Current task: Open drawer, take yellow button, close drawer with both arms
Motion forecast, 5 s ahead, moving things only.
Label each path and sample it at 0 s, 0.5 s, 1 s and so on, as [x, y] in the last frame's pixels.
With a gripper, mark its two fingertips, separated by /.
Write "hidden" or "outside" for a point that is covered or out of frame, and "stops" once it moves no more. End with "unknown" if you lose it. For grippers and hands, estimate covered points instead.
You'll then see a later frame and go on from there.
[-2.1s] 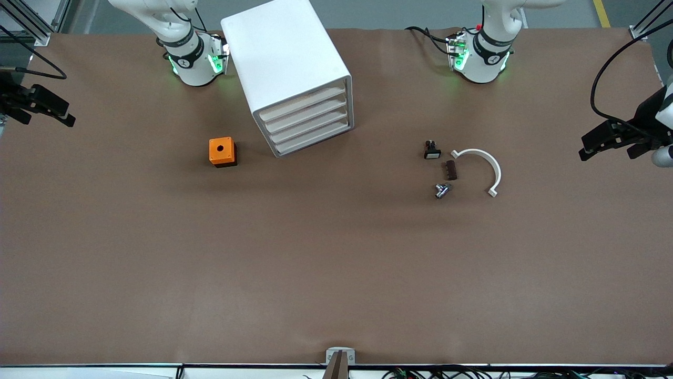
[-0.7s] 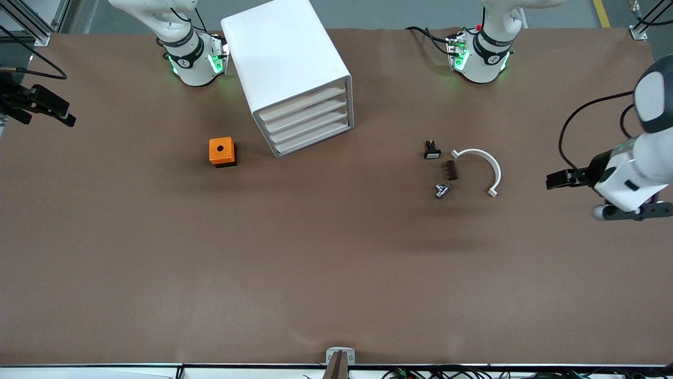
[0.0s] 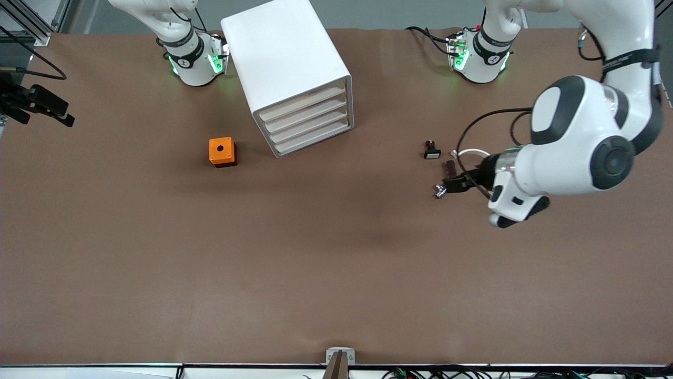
white cabinet drawer: [290, 72] [290, 72] [290, 72] [290, 72] [290, 72] [290, 72] [290, 72] [290, 72] [290, 72] [297, 84] [308, 107]
robot's left gripper: [447, 183]/[478, 170] [392, 178]/[412, 149] [363, 168]/[368, 139] [351, 144]/[351, 121] [337, 125]/[337, 110] [333, 107]/[333, 97] [331, 93]/[331, 84] [328, 84]/[328, 80] [329, 84]/[328, 82] [334, 93]/[334, 92] [349, 121]/[349, 119]
robot's right gripper: [29, 120]/[71, 123] [29, 120]/[71, 123] [29, 120]/[71, 123] [30, 120]/[71, 122] [30, 120]/[71, 122] [30, 120]/[71, 122] [29, 120]/[71, 122] [59, 152]/[97, 155] [91, 154]/[126, 165] [190, 137]/[220, 156] [267, 121]/[293, 142]

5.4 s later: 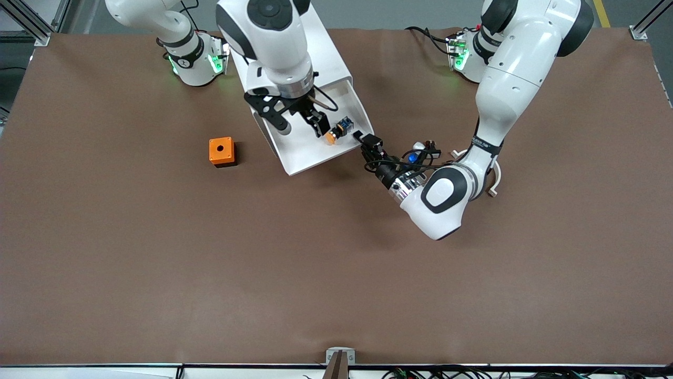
yellow push button: [339, 131] [337, 133] [336, 135] [336, 136] [299, 158] [226, 200] [177, 232] [177, 240] [177, 249] [177, 255] [177, 255]
robot's left gripper: [355, 133]/[355, 131] [354, 153]/[355, 138] [359, 170]/[370, 144] [364, 181]/[381, 154] [374, 196]/[394, 172] [378, 208]/[399, 187] [370, 217]/[393, 198] [358, 215]/[384, 199] [348, 210]/[375, 195] [336, 191]/[364, 177] [322, 172]/[349, 159]
robot's right gripper: [295, 113]/[319, 134] [318, 116]/[340, 136] [327, 119]/[347, 139] [338, 124]/[352, 138] [341, 133]/[348, 141] [259, 184]/[269, 190] [160, 222]/[171, 225] [164, 230]/[174, 232] [174, 239]/[184, 241] [171, 247]/[183, 249] [159, 245]/[185, 249]

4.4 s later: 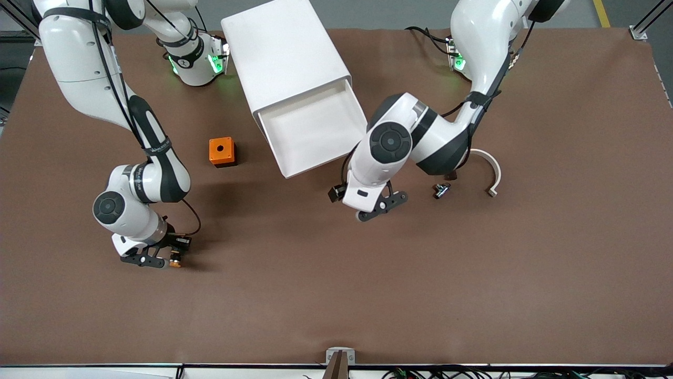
white cabinet drawer: [314, 127] [311, 119] [307, 111] [295, 83] [290, 72] stops
robot's left gripper: [339, 197]/[367, 183] [326, 177]/[353, 164] [315, 157]/[342, 143] [304, 138]/[330, 122] [299, 128]/[325, 113] [298, 123]/[322, 106] [297, 119]/[321, 102] [298, 122]/[322, 104] [351, 136]/[380, 116] [466, 114]/[504, 99] [547, 114]/[588, 107]
robot's right gripper: [175, 246]/[185, 248] [160, 246]/[185, 250] [146, 235]/[175, 239] [110, 212]/[144, 214] [71, 189]/[108, 190] [57, 175]/[96, 176] [55, 175]/[94, 176] [35, 177]/[77, 179] [25, 155]/[67, 157] [14, 137]/[59, 138] [18, 131]/[63, 132]

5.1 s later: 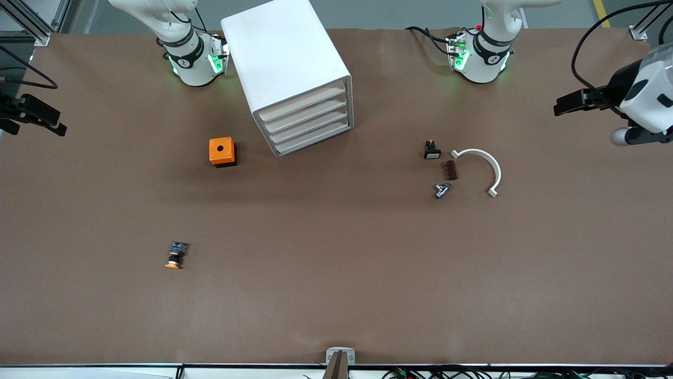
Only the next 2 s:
robot's left gripper: [555, 111]/[596, 105] [561, 120]/[600, 116] [594, 136]/[635, 130] [602, 135]/[647, 132] [597, 138]/[641, 136]

